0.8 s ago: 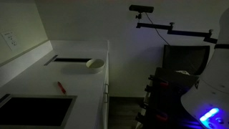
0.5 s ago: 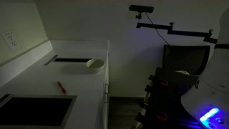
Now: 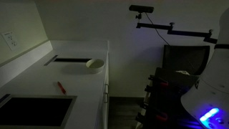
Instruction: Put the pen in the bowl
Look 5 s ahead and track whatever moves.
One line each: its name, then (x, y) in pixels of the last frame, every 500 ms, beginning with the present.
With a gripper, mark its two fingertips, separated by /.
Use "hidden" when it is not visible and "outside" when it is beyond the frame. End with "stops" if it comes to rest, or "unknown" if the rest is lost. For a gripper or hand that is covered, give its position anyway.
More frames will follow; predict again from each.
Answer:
red pen: (62, 88) (62, 88) (62, 88) (62, 88) (62, 88) (60, 88) (61, 83) (67, 73) (74, 62) (82, 54) (90, 55)
gripper: outside (74, 58)/(54, 65) (71, 77)/(54, 85) (69, 84)/(52, 92) (65, 86)/(54, 91) (62, 87)/(58, 89) (62, 82)/(60, 83) (67, 71)/(65, 72) (75, 62)/(73, 63) (82, 53)/(81, 54) (92, 55)/(91, 55)

